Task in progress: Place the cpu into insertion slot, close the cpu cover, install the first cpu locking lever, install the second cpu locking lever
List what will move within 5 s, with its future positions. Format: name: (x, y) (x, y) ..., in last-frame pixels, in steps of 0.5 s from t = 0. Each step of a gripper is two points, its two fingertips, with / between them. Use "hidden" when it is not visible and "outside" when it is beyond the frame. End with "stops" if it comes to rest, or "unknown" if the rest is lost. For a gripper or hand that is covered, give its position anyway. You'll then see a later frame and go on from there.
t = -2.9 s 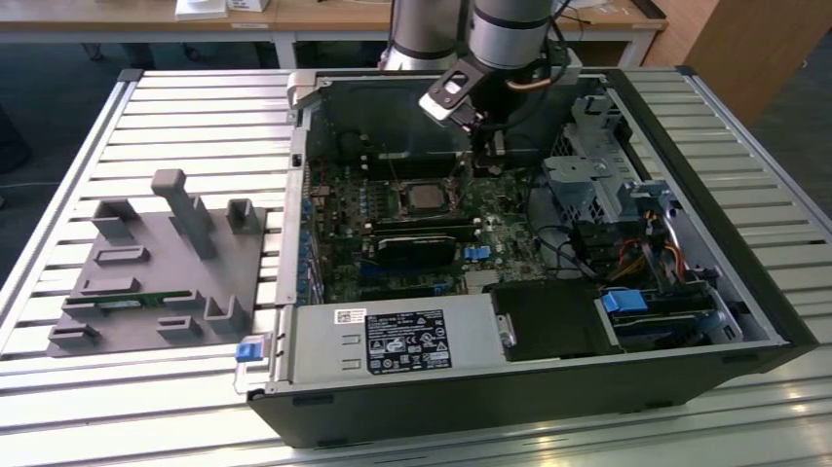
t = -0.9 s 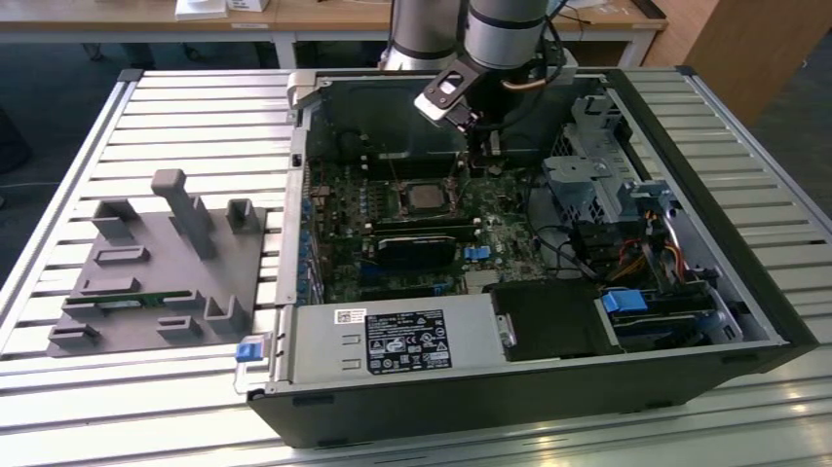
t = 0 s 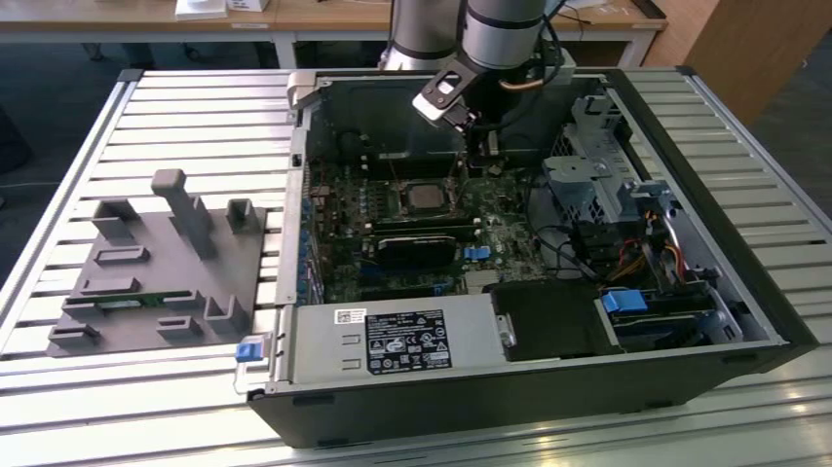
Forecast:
gripper: (472, 182)/(471, 182) (470, 182)/(470, 182) (469, 182)/(469, 182) (468, 182)/(468, 182) (467, 182)/(467, 182) (466, 182)/(466, 182) (465, 182)/(465, 182) (462, 183)/(462, 182) (460, 183)/(460, 182) (455, 183)/(455, 183) (450, 187)/(449, 186)

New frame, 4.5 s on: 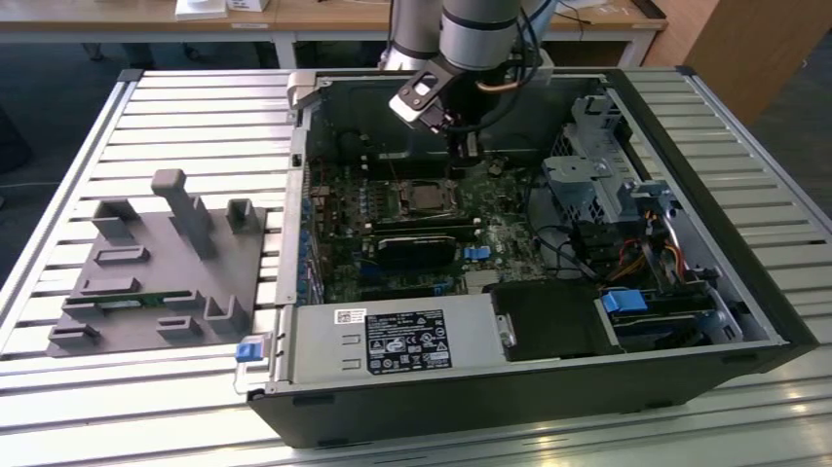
metal cpu locking lever: (452, 184) (451, 185) (449, 185) (449, 185) (447, 186) (444, 188) (440, 191) (439, 194) (437, 196) stops
gripper: (455, 183)/(455, 183) (450, 187)/(449, 186) (448, 189)/(448, 188) (447, 189)/(447, 188) (444, 189)/(444, 189) (438, 190)/(438, 190) (431, 192)/(431, 191) (427, 193)/(426, 192) (425, 193)/(425, 193) (423, 195)/(423, 195) (420, 197)/(420, 197)

